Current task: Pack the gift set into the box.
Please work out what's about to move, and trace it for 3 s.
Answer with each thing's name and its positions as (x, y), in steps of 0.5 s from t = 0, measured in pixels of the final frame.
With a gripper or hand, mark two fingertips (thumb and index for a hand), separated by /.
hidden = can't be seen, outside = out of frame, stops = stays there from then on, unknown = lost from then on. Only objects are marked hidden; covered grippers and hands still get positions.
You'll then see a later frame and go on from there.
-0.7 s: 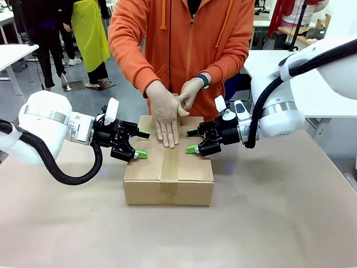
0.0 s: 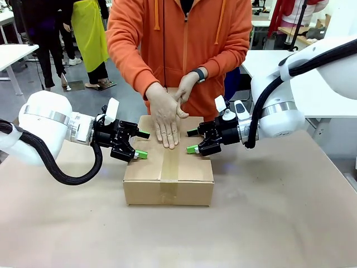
roll of brown packing tape: (173, 97) hidden hidden (206, 115) (213, 120) (223, 122) (226, 123)
hand on the left: (188, 116)/(176, 144) (190, 116)/(177, 141) (186, 107)/(180, 123) (186, 112)/(179, 117) (182, 106)/(182, 118) outside outside
hand on the right: (175, 100)/(178, 106) (178, 112)/(181, 117) (182, 110)/(186, 115) (203, 114)/(209, 117) (212, 120)/(218, 122) (213, 124)/(221, 123) (218, 125)/(226, 123)
robot's left gripper: (147, 155)/(149, 136) (147, 155)/(149, 136) (147, 155)/(149, 136) (147, 155)/(149, 136) (142, 149)/(145, 129) (20, 109)/(14, 88) (31, 109)/(26, 87)
robot's right gripper: (188, 135)/(187, 149) (188, 135)/(187, 149) (188, 135)/(187, 149) (188, 135)/(187, 149) (193, 127)/(192, 142) (306, 76)/(294, 92) (294, 78)/(284, 95)

